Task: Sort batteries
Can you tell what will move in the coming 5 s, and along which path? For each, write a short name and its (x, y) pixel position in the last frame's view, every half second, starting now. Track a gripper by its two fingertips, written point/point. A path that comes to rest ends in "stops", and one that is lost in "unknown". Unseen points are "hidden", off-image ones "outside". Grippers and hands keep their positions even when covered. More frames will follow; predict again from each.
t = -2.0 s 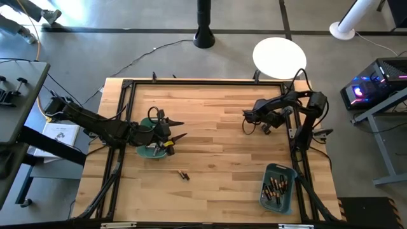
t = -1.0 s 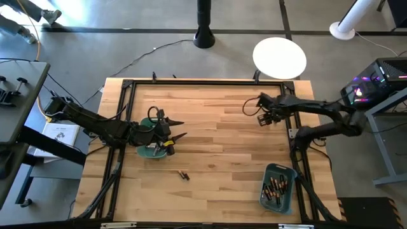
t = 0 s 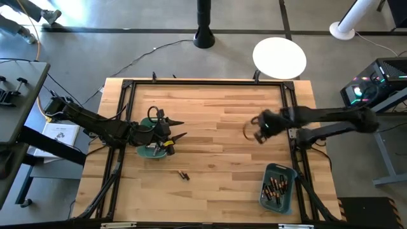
black and copper battery: (186, 176) (186, 176) (186, 176) (186, 176) (186, 176) (186, 176) (186, 175) (186, 175) (214, 180) (248, 186) (275, 189)
robot's left gripper: (184, 123)/(187, 132) (184, 123)/(187, 132) (184, 123)/(187, 132) (185, 125)/(187, 135) (187, 145)/(186, 155) (172, 143)/(174, 153) (166, 152)/(170, 161) (173, 167)/(176, 176) (167, 181)/(169, 190) stops
robot's right gripper: (262, 133)/(263, 132) (276, 188)/(276, 187) (276, 191)/(277, 191) (276, 190)/(281, 186) (259, 173)/(263, 165) (205, 167)/(206, 159) (187, 178)/(188, 170) (186, 177)/(188, 170) (191, 169)/(191, 168) (244, 185)/(244, 183) (287, 197)/(288, 196)

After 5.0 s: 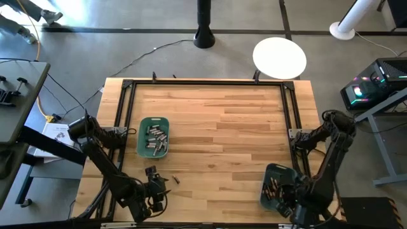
black and copper battery: (176, 180) (178, 177) hidden hidden hidden (202, 189) (200, 196) (220, 194) (241, 191) hidden hidden
robot's left gripper: (169, 181)/(171, 190) (171, 178)/(172, 187) (179, 173)/(178, 182) (185, 168)/(182, 175) (188, 171)/(187, 172) (201, 187)/(201, 188) (201, 195)/(200, 197) (201, 194)/(201, 197) (204, 186)/(202, 196) (203, 186)/(201, 197) (181, 175)/(180, 185)
robot's right gripper: (287, 197)/(288, 196) (281, 189)/(284, 186) (264, 183)/(271, 175) (253, 191)/(258, 181) (233, 199)/(236, 187) (206, 197)/(209, 185) (196, 204)/(197, 194) (199, 197)/(199, 195) (250, 191)/(250, 190) (272, 194)/(273, 193) (274, 188)/(280, 179)

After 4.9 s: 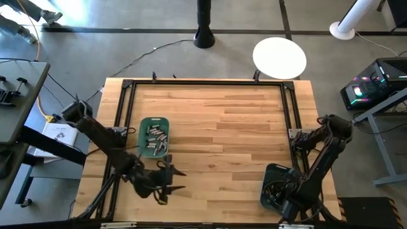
green bin of silver batteries: (153, 138) (153, 138) (153, 138) (170, 139) (177, 123) (184, 111) (190, 98) (191, 95) stops
robot's left gripper: (187, 177)/(186, 187) (154, 161)/(155, 169) (154, 156)/(154, 161) (170, 159)/(170, 159) (181, 141)/(181, 141) (187, 123)/(187, 123) (193, 114)/(193, 114) (192, 109)/(192, 111) (190, 98)/(191, 106) (182, 110)/(184, 119) (178, 125)/(180, 135)
robot's right gripper: (275, 190)/(281, 182) (254, 188)/(258, 176) (251, 192)/(255, 179) (249, 189)/(253, 177) (246, 185)/(251, 173) (244, 182)/(248, 171) (242, 179)/(246, 168) (242, 180)/(246, 169) (249, 191)/(252, 179) (272, 222)/(275, 211) (268, 204)/(268, 203)

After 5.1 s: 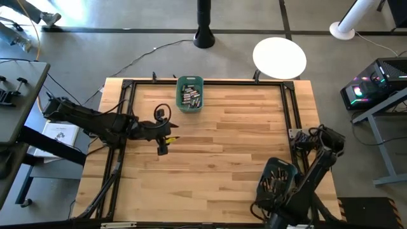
blue-grey bin of copper-top batteries: (275, 184) (257, 167) (235, 137) (222, 109) (218, 97) stops
black and copper battery: (273, 183) (255, 167) (238, 144) hidden hidden hidden (215, 97) stops
black and copper battery: (277, 180) (258, 163) (240, 140) hidden hidden hidden (218, 94) stops
robot's left gripper: (178, 127)/(179, 136) (177, 128)/(178, 138) (176, 128)/(178, 137) (177, 127)/(178, 136) (179, 127)/(181, 136) (179, 126)/(181, 136) (179, 126)/(181, 135) (176, 109)/(179, 117) (162, 96)/(164, 102) (154, 113)/(154, 117) (158, 123)/(157, 126)
robot's right gripper: (266, 201)/(266, 201) (253, 185)/(253, 185) (238, 155)/(238, 155) (224, 121)/(224, 121) (217, 106)/(217, 106) (215, 108)/(215, 108) (214, 107)/(213, 100) (235, 109)/(236, 102) (249, 113)/(249, 109) (252, 116)/(252, 114) (253, 119)/(253, 118)

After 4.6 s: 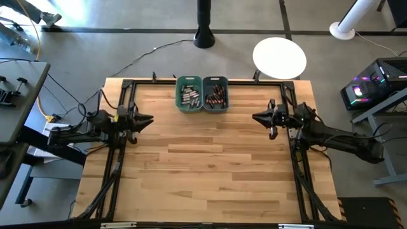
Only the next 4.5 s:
robot's left gripper: (154, 117)/(154, 120) (159, 124)/(158, 127) (160, 127)/(160, 129) stops
robot's right gripper: (253, 116)/(253, 115) (253, 120)/(253, 119) (251, 125)/(251, 124) (251, 129)/(251, 127) (259, 135)/(258, 133) (258, 136)/(257, 134) (253, 128)/(253, 127) stops

